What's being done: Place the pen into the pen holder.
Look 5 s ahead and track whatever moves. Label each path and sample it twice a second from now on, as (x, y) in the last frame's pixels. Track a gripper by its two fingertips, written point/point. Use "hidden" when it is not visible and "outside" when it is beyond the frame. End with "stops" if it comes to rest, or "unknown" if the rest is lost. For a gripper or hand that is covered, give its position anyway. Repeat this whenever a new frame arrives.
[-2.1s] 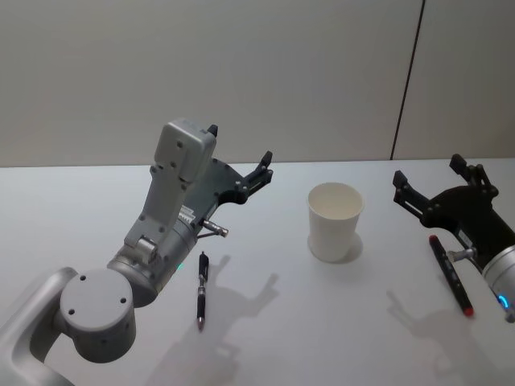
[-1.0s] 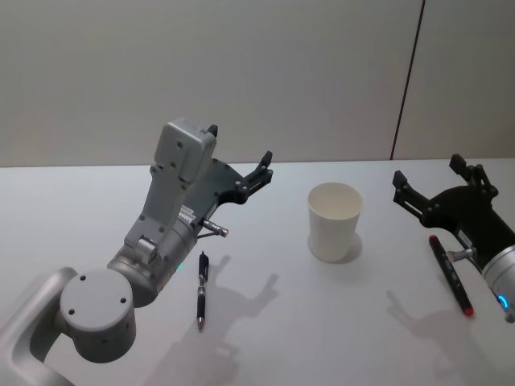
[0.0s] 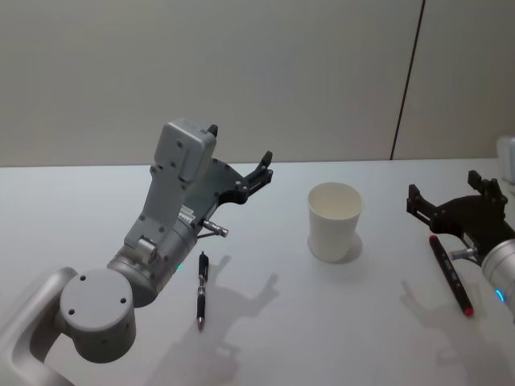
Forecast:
black marker with red ends: (451, 275) (451, 275) (451, 275) (451, 275) (451, 275) (451, 275) (451, 275) (447, 279) (446, 282) (445, 267) (441, 236)
robot's right gripper: (411, 192)/(467, 177) (419, 201)/(473, 188) (419, 214)/(471, 203) (420, 226)/(470, 218) (419, 238)/(467, 232) (414, 241)/(460, 237) (411, 243)/(452, 238) (419, 245)/(438, 243) (426, 249)/(434, 248) (426, 235)/(433, 234) (423, 195)/(431, 194)

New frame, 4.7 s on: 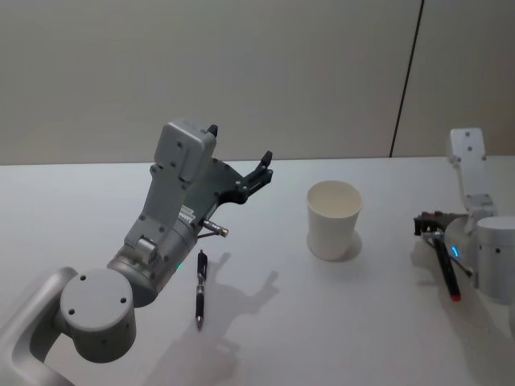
black marker with red ends: (443, 257) (439, 222) (420, 183) (398, 146) (370, 126) (352, 129) (347, 143) (342, 157) (339, 166) (338, 171) (332, 193)
robot's right gripper: (424, 219)/(432, 218) (420, 178)/(428, 177) (406, 137)/(414, 136) (383, 94)/(392, 93) (358, 75)/(366, 73) (337, 81)/(346, 78) (332, 97)/(341, 95) (332, 112)/(340, 110) (327, 123)/(335, 120) (328, 125)/(337, 123) (324, 129)/(353, 121)

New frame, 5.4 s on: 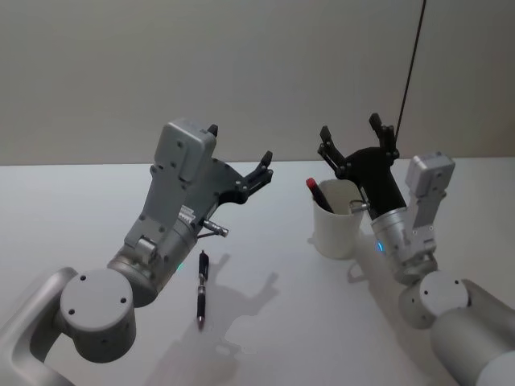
robot's left gripper: (213, 135)/(265, 162) (213, 135)/(265, 162) (213, 135)/(265, 162) (213, 135)/(265, 162) (213, 135)/(265, 162) (213, 135)/(265, 162) (213, 135)/(265, 162) (211, 141)/(263, 167) (200, 163)/(252, 184) (183, 201)/(235, 214) (163, 237)/(214, 243)
robot's right gripper: (325, 131)/(371, 118) (346, 129)/(394, 118) (380, 141)/(431, 128) (411, 159)/(467, 144) (442, 168)/(498, 149) (466, 173)/outside (470, 191)/outside (471, 199)/outside stops

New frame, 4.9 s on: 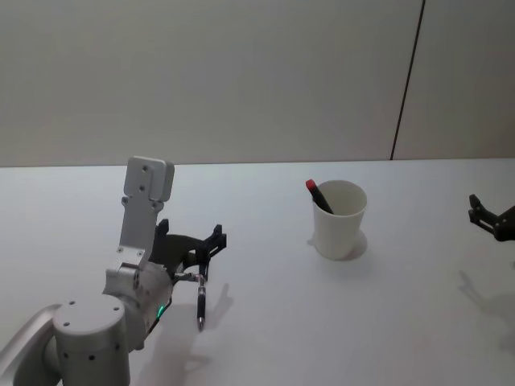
black and silver click pen: (202, 290) (202, 290) (202, 290) (202, 290) (202, 290) (202, 290) (202, 290) (202, 286) (191, 266) (192, 234) (213, 202)
robot's left gripper: (166, 230)/(217, 237) (159, 261)/(209, 266) (165, 281)/(214, 287) (173, 290)/(220, 298) (177, 297)/(224, 305) (185, 303)/(219, 309) (194, 309)/(205, 310) (192, 309)/(199, 310) (180, 289)/(187, 290) (178, 258)/(185, 259) (198, 226)/(206, 229)

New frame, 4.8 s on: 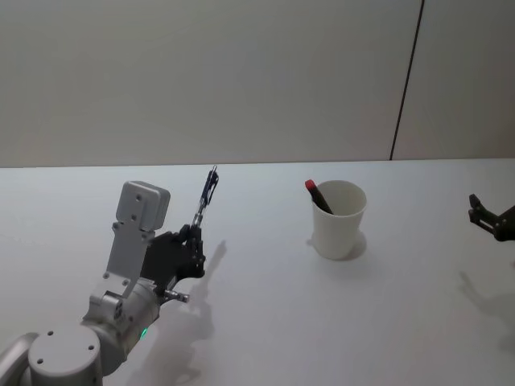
black and silver click pen: (200, 213) (234, 187) (284, 171) (327, 168) (342, 171) (360, 180) (384, 200) (394, 220) (397, 227) stops
robot's left gripper: (186, 238)/(194, 240) (220, 212)/(227, 216) (266, 196)/(272, 201) (307, 189)/(313, 194) (322, 190)/(328, 195) (336, 197)/(342, 202) (360, 218)/(366, 224) (369, 239)/(374, 245) (370, 247)/(375, 253) stops
robot's right gripper: (471, 202)/outside (471, 202)/outside (471, 202)/outside (471, 202)/outside (471, 202)/outside (471, 202)/outside (471, 202)/outside (471, 202)/outside (471, 202)/outside (479, 203)/outside (482, 213)/outside

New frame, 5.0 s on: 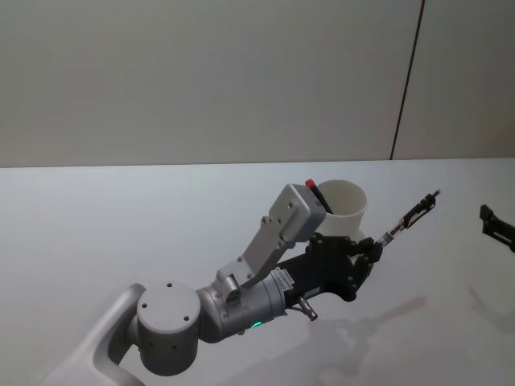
robot's right gripper: (482, 213)/outside (471, 236)/(513, 219) (457, 257)/(491, 243) (453, 258)/(479, 250) (451, 248)/(472, 246) (440, 231)/(459, 237) (420, 223)/(440, 232) (406, 216)/(429, 229) (401, 207)/(424, 220) (399, 200)/(422, 213) (398, 202)/(416, 214)

